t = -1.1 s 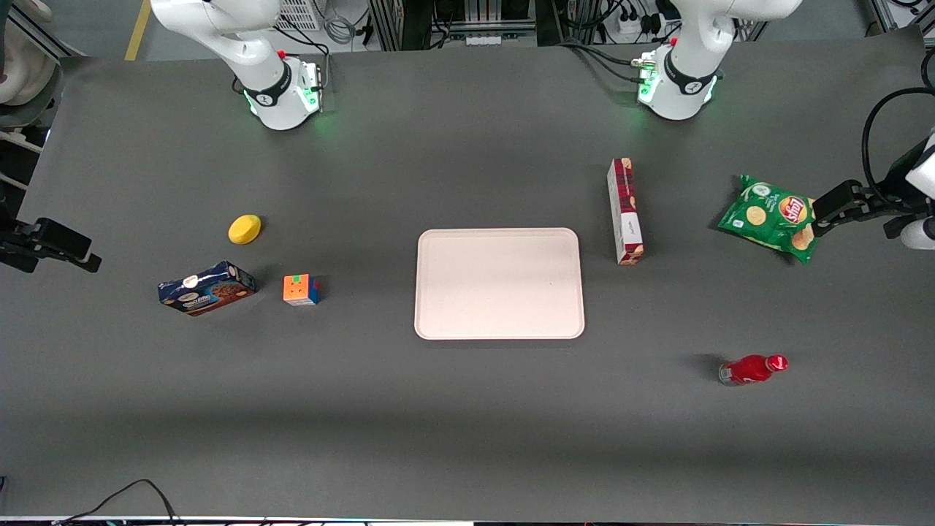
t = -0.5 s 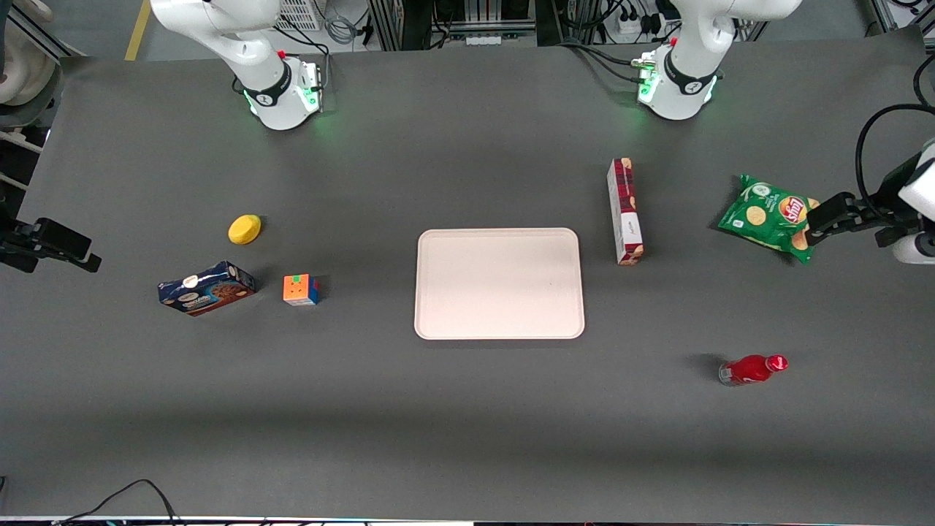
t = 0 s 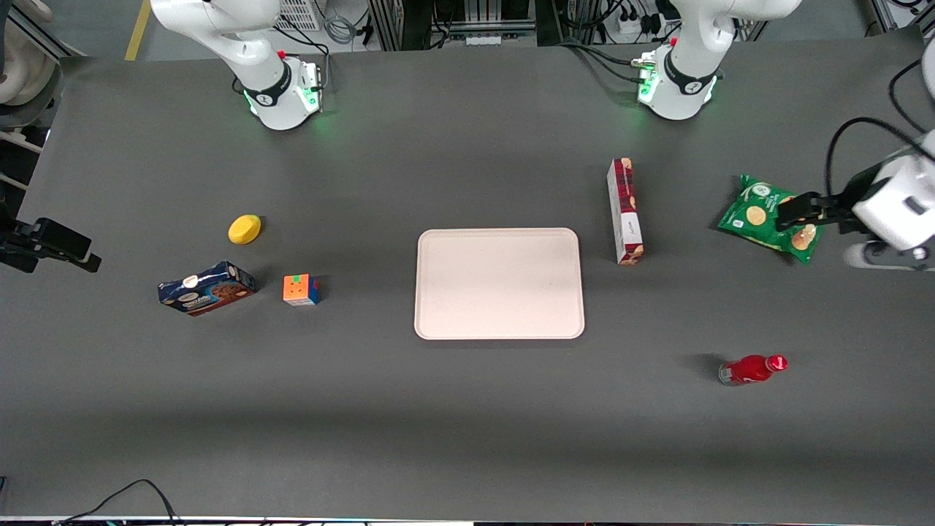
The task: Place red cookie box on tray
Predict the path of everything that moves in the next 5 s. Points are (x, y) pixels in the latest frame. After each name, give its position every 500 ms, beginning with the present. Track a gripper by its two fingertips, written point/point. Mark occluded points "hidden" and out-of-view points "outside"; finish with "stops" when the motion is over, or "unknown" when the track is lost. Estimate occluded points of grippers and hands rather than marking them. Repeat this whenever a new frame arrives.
red cookie box: (625, 210) (625, 210) (625, 210) (625, 210) (625, 210) (625, 211) (629, 215) (634, 221) (649, 237) (611, 250) (563, 262)
gripper: (777, 225)/(835, 227) (712, 227)/(762, 230) (656, 225)/(700, 226) (627, 219)/(668, 220) (610, 213)/(647, 213) (607, 210)/(636, 210) (617, 212)/(624, 212) (631, 222)/(638, 223) (645, 238)/(654, 238) (592, 250)/(601, 251) (549, 260)/(557, 260)

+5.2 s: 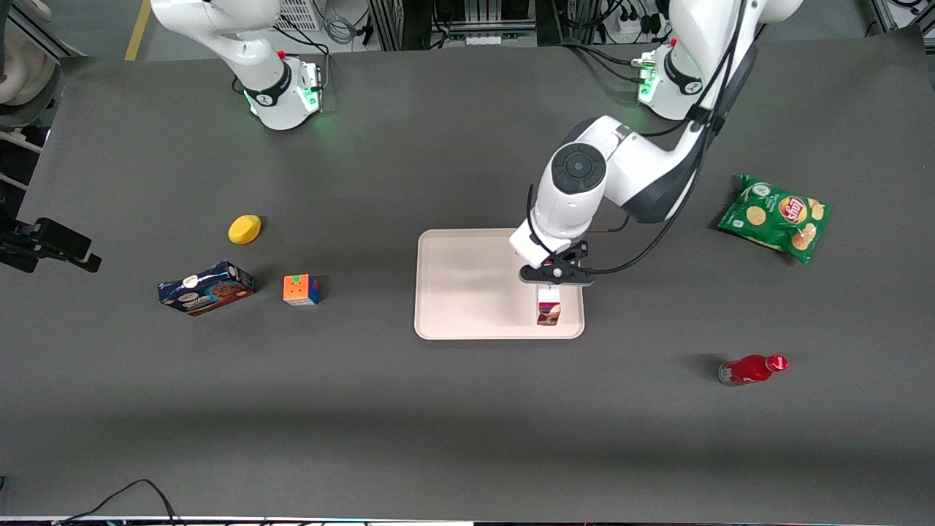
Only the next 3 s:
gripper: (542, 264)/(550, 264) (546, 274)/(553, 274) (547, 279)/(560, 279) (543, 288)/(583, 286) (616, 313)/(667, 310) (752, 283)/(810, 276) (819, 234)/(889, 228)

